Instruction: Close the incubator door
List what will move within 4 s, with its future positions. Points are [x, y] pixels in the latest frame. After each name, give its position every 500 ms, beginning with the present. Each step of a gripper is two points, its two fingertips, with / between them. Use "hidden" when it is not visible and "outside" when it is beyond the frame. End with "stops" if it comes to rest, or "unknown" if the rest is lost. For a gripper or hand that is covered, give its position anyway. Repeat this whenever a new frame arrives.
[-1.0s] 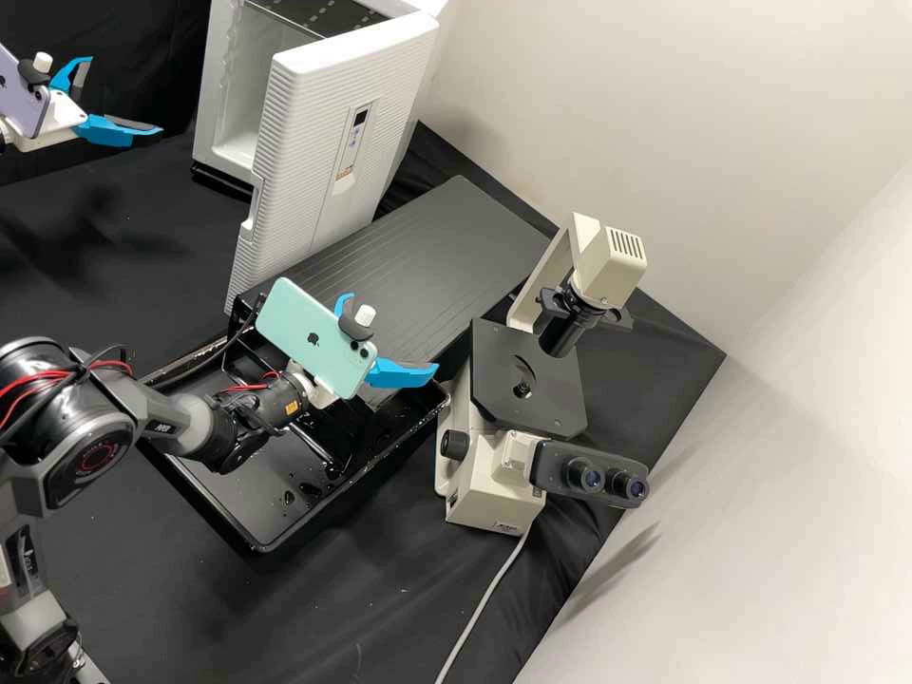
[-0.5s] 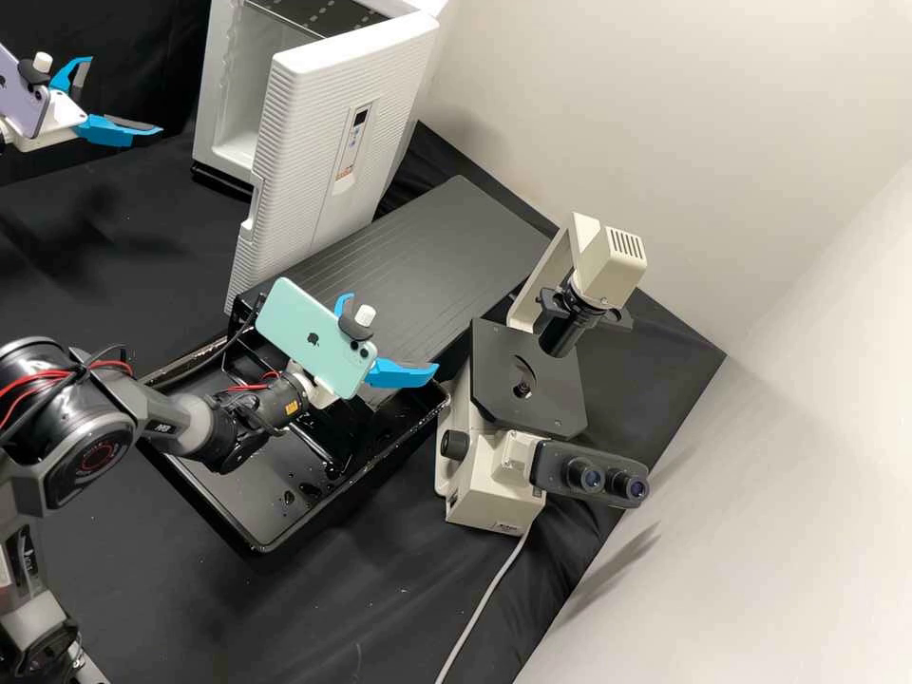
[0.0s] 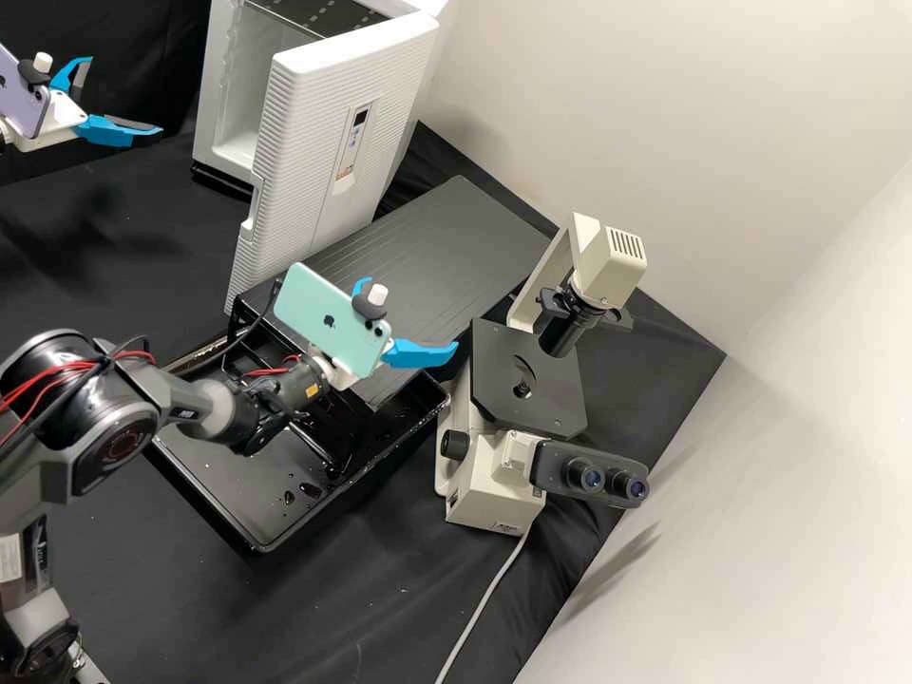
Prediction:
white incubator door: [329, 154] [329, 154] [329, 154] [329, 154] [326, 152] [308, 140] [296, 117] [296, 91] [301, 85]
right gripper: [373, 278]/[459, 342] [418, 220]/[509, 274] [456, 153]/[551, 200] [450, 96]/[550, 131] [434, 75]/[535, 93] [396, 51]/[494, 57] [352, 22]/[453, 21] [323, 4]/[435, 6] [329, 10]/[442, 14]

